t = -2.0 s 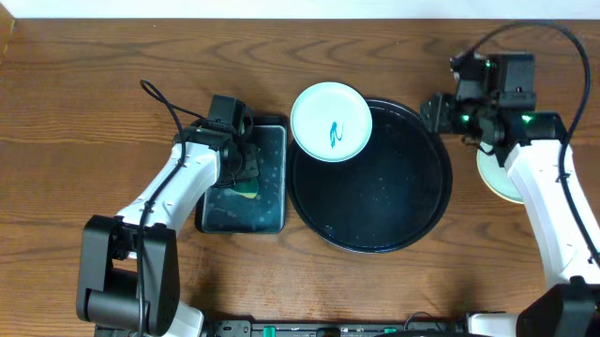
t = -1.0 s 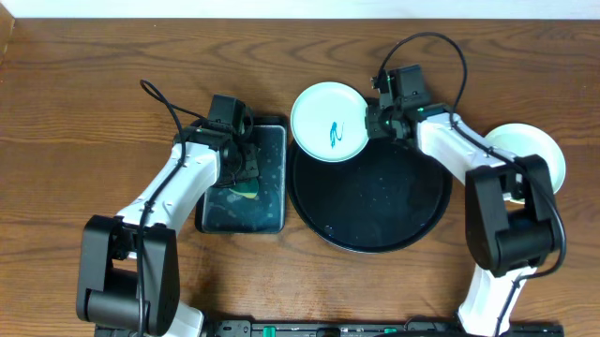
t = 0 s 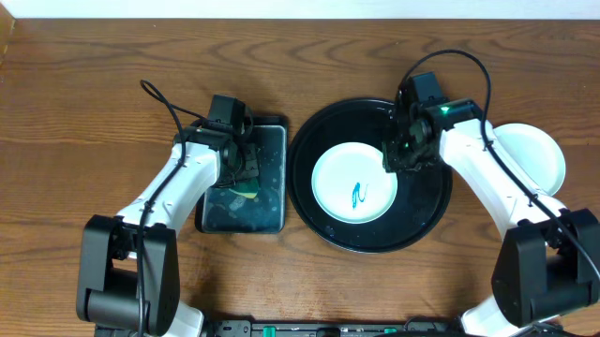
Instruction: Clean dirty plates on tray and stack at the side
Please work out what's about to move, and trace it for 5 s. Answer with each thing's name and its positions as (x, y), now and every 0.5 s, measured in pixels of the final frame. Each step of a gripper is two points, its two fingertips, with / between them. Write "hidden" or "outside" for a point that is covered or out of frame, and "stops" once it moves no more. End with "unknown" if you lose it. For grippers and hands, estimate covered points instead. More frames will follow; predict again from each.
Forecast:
pale green plate: (354, 183) (354, 183) (345, 177) (344, 169) (348, 168) stops
green and yellow sponge: (244, 180) (244, 180) (244, 180) (244, 180) (244, 180) (245, 172) (248, 162) (267, 160) (299, 166) (331, 171) (342, 170)
robot's left gripper: (240, 172)/(243, 172) (240, 172)/(243, 172) (240, 172)/(243, 172) (240, 172)/(243, 172) (240, 172)/(243, 172) (240, 172)/(243, 172) (241, 170)/(243, 169) (273, 137)/(275, 137) (311, 122)/(313, 122) (338, 154)/(340, 154) (342, 172)/(345, 172)
robot's right gripper: (385, 163)/(405, 163) (366, 153)/(383, 145) (374, 156)/(374, 156) (385, 179)/(385, 179) (385, 166)/(397, 169) (391, 170)/(394, 170) stops

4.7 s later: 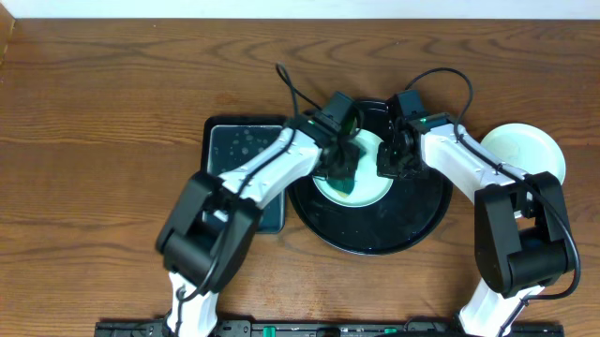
pale green plate: (352, 168) (352, 168) (352, 168) (352, 168) (352, 168) (352, 168) (352, 168) (346, 169) (340, 171) (349, 162) (378, 145)
green and yellow sponge: (343, 173) (342, 168) (340, 164) (346, 166) (351, 169) (355, 168) (337, 150) (300, 152) (264, 155) (244, 159) (241, 160)
robot's left gripper: (343, 170)/(345, 170) (332, 167)/(334, 167) (339, 162)/(341, 162) (355, 170)/(357, 170) (322, 158)/(325, 158) (365, 172)/(367, 172) (332, 146)/(334, 146) (314, 154)/(316, 153) (262, 148)/(264, 148) (236, 154)/(238, 154) (236, 154)/(238, 153)
robot's right gripper: (391, 173)/(391, 173) (391, 174)/(391, 174) (391, 174)/(391, 174) (391, 174)/(391, 174) (391, 175)/(391, 175) (391, 175)/(391, 175) (391, 175)/(391, 175) (390, 176)/(392, 177) (383, 173)/(383, 173) (382, 164)/(382, 164) (429, 150)/(429, 150)

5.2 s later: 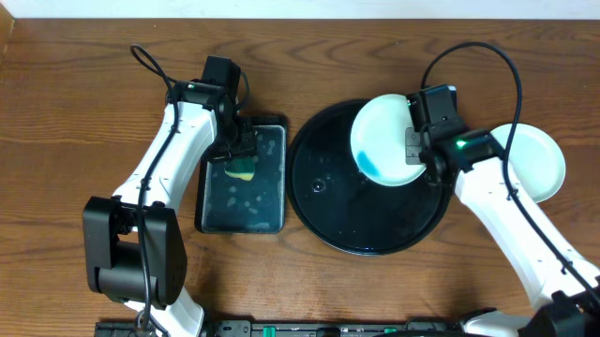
pale green plate: (392, 139) (389, 121) (392, 112) (397, 108) stops
green and yellow sponge: (241, 160) (242, 169) (243, 170) (243, 170) (242, 172) (241, 175) (239, 178) (239, 177) (240, 175) (243, 171) (244, 170)
robot's left gripper: (236, 154)/(238, 153) (238, 164)/(240, 163) (239, 167)/(241, 167) (227, 166)/(251, 163) (228, 175)/(248, 172) (239, 180)/(241, 179) (224, 168)/(249, 165) (229, 161)/(249, 159) (237, 161)/(239, 161) (224, 156)/(244, 153) (231, 170)/(239, 168)
robot's right gripper: (433, 139)/(433, 139) (428, 119)/(428, 119) (429, 112)/(429, 112) stops

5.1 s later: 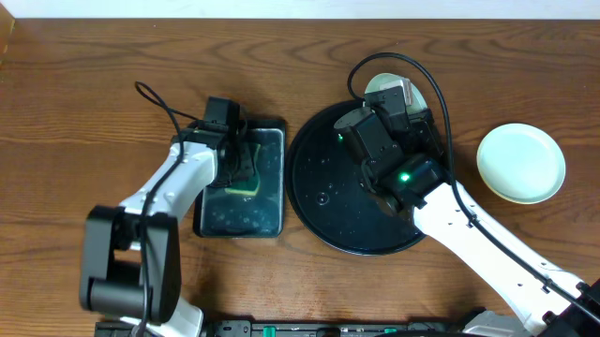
pale green plate: (397, 109) (397, 109) (397, 109) (397, 109) (400, 107) (430, 119) (479, 140) (525, 151) (539, 154) (528, 158) (521, 162)
robot's left gripper: (232, 173)/(239, 172) (234, 176)/(241, 175) (223, 163)/(243, 159) (236, 172)/(249, 170) (242, 172)/(243, 172) (241, 174)/(243, 173) stops
robot's right gripper: (427, 113)/(427, 113) (428, 113)/(428, 113) (428, 113)/(428, 113) (428, 113)/(428, 113) (430, 113)/(430, 113) (458, 125)/(458, 125) (520, 157)/(520, 157) (568, 180)/(568, 180) (579, 181)/(579, 181) (561, 179)/(568, 187) (527, 179)/(544, 198)

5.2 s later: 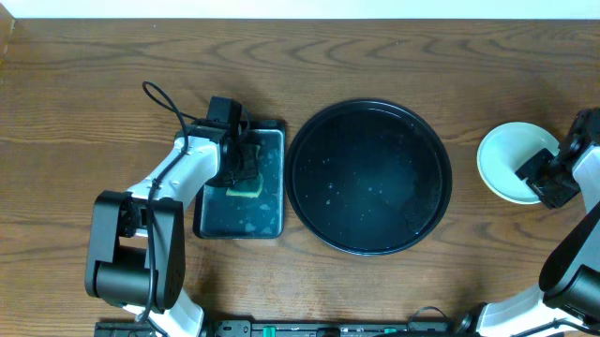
robot's left gripper: (234, 177)/(249, 174) (223, 161)/(252, 155) (203, 207)/(238, 199) (202, 218)/(238, 211) (197, 213)/(234, 208) (191, 213)/(230, 209) stops
robot's right gripper: (524, 178)/(541, 196) (486, 143)/(510, 156) (417, 172)/(459, 177) (413, 185)/(458, 187) (421, 199)/(471, 198) (429, 204)/(481, 203) (429, 203)/(481, 203) (437, 204)/(490, 205) (451, 210)/(506, 211) (446, 197)/(500, 197) (443, 186)/(495, 185)

